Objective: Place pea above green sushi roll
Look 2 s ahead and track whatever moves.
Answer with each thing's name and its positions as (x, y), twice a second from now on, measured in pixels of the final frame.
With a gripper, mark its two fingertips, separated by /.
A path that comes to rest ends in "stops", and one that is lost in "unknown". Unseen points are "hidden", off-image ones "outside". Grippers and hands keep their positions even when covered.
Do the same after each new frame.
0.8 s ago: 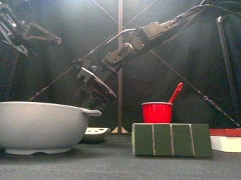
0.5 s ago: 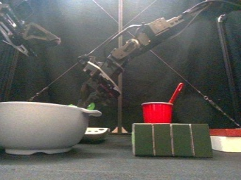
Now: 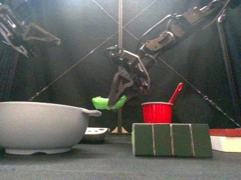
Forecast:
green pea pod: (109, 103) (135, 110) (140, 120) (145, 130) (149, 138)
right gripper: (110, 107)/(112, 103) (142, 116)/(144, 111) (147, 126)/(148, 121) (153, 136)/(153, 131) (157, 144)/(157, 138)

